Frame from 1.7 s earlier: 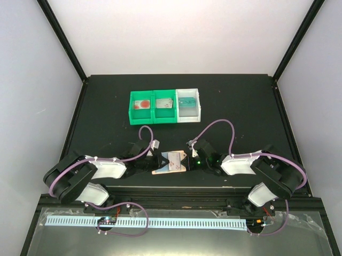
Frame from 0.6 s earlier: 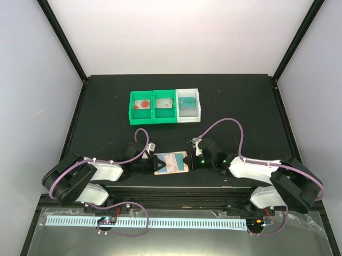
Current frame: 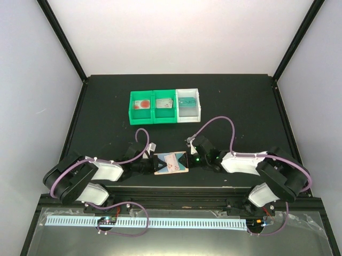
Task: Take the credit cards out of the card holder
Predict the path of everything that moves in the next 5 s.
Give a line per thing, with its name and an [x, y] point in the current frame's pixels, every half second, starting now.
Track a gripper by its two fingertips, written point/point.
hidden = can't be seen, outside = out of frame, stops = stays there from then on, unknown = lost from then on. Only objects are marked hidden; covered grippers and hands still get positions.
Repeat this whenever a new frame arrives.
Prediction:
white card with pink pattern: [172, 163] [172, 163] [172, 163] [172, 162] [166, 158] [156, 147] [145, 135] [150, 134] [155, 135] [159, 141] [166, 159]
robot's left gripper: [166, 165]/[166, 165] [165, 164]/[168, 162] [164, 164]/[169, 161] [168, 162]/[168, 162] [162, 158]/[162, 158] [152, 149]/[152, 149] [142, 138]/[142, 138] [151, 135]/[151, 135] [152, 140]/[152, 140] [154, 137]/[156, 141] [160, 154]/[160, 159]
robot's right gripper: [179, 160]/[181, 160] [178, 161]/[180, 161] [178, 161]/[180, 161] [178, 161]/[180, 161] [178, 161]/[180, 161] [180, 160]/[183, 160] [177, 154]/[185, 153] [169, 143]/[176, 141] [164, 135]/[165, 134] [167, 140]/[167, 140] [178, 161]/[178, 161]

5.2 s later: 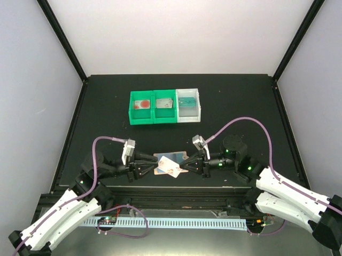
white card with pink pattern: [169, 166] [169, 171] [169, 171] [170, 155] [164, 129] [160, 105] [166, 97] [166, 98] [166, 99] stops
robot's left gripper: [157, 158]/[158, 164] [159, 164]/[160, 168] [160, 168]/[160, 168] [160, 156]/[161, 156] [152, 128]/[152, 128] [155, 101]/[155, 101] [162, 95]/[162, 95] [164, 97]/[164, 97] [164, 98]/[164, 98] [161, 95]/[164, 94] [166, 94]/[166, 94]
robot's right gripper: [180, 166]/[180, 166] [181, 170]/[181, 170] [181, 170]/[181, 169] [185, 169]/[188, 155] [190, 165]/[196, 153] [189, 164]/[197, 153] [189, 162]/[199, 153] [189, 161]/[200, 152] [189, 160]/[201, 152] stops

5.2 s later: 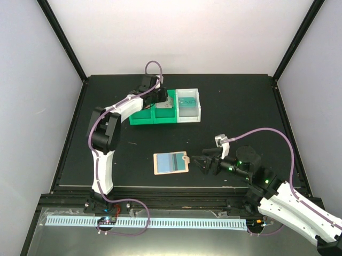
robot's left gripper: [166, 95]/[166, 95] [163, 99]/[163, 99] [160, 93]/[166, 93] [150, 104]/[166, 103] [150, 137]/[163, 136] [151, 156]/[162, 155] [152, 161]/[162, 160] [157, 161]/[165, 161] [158, 161]/[166, 161] stops
robot's right gripper: [192, 158]/[203, 151] [192, 158]/[203, 151] [192, 158]/[204, 153] [192, 159]/[201, 157] [189, 163]/[194, 162] [183, 167]/[188, 166] [180, 168]/[186, 167] [181, 166]/[187, 165] [180, 164]/[186, 163] [178, 162]/[184, 163] [177, 163]/[183, 163]

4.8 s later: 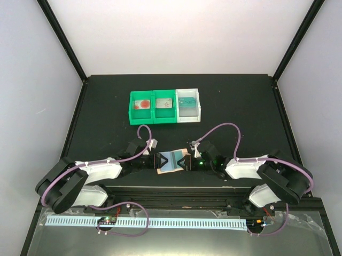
robot's left gripper: [160, 161]/[168, 161] [162, 162]/[167, 162] [163, 163]/[164, 163] [163, 163]/[163, 163] [163, 163]/[163, 163] [159, 162]/[163, 162] [156, 163]/[164, 162] [159, 162]/[164, 162] [160, 162]/[164, 162] [160, 161]/[164, 161] [158, 156]/[162, 156]
robot's right gripper: [177, 163]/[183, 163] [175, 161]/[181, 161] [183, 161]/[190, 161] [181, 160]/[188, 159] [179, 161]/[185, 161] [178, 159]/[185, 158] [177, 154]/[186, 153] [175, 153]/[185, 152] [173, 155]/[182, 154] [171, 158]/[178, 158] [173, 161]/[177, 161]

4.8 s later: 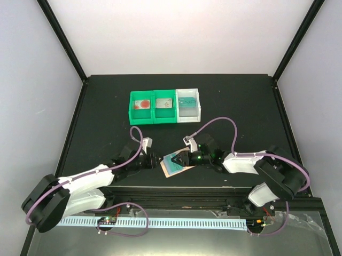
teal VIP card: [174, 162] [173, 163] [173, 163] [174, 163] [175, 162] [176, 162] [175, 162] [180, 158] [181, 161] [181, 165] [181, 167]
robot's left gripper: [159, 158]/[163, 158] [162, 161]/[163, 161] [166, 165]/[167, 165] [165, 166]/[166, 166] [165, 166]/[166, 166] [165, 166]/[166, 166] [165, 166]/[166, 166] [165, 166]/[165, 166] [163, 164]/[165, 164] [166, 155]/[172, 159] [171, 163]/[173, 165]
robot's right gripper: [172, 160]/[176, 160] [177, 160]/[180, 160] [178, 161]/[181, 161] [178, 161]/[179, 161] [180, 160]/[180, 160] [179, 160]/[181, 160] [180, 160]/[180, 160] [183, 156]/[183, 156] [188, 155]/[188, 155] [185, 160]/[185, 160] [182, 166]/[182, 166]

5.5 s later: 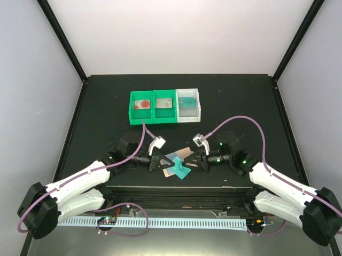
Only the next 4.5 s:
teal VIP card: [180, 167] [176, 152] [170, 144] [166, 140] [165, 139] [165, 139] [164, 139] [174, 127] [184, 115] [190, 109]
robot's left gripper: [174, 164]/[174, 164] [170, 151]/[170, 151] [163, 144]/[163, 144] [159, 140]/[159, 140] [159, 140]/[159, 140] [158, 140]/[158, 140] [157, 140]/[157, 140] [154, 145]/[160, 143] [150, 149]/[160, 149] [149, 152]/[162, 154]
robot's right gripper: [182, 164]/[184, 160] [184, 154]/[188, 153] [185, 146]/[186, 147] [180, 142]/[181, 143] [176, 143]/[177, 143] [174, 144]/[175, 145] [174, 145]/[174, 145] [176, 141]/[176, 141] [190, 121]/[190, 121] [195, 113]/[196, 113]

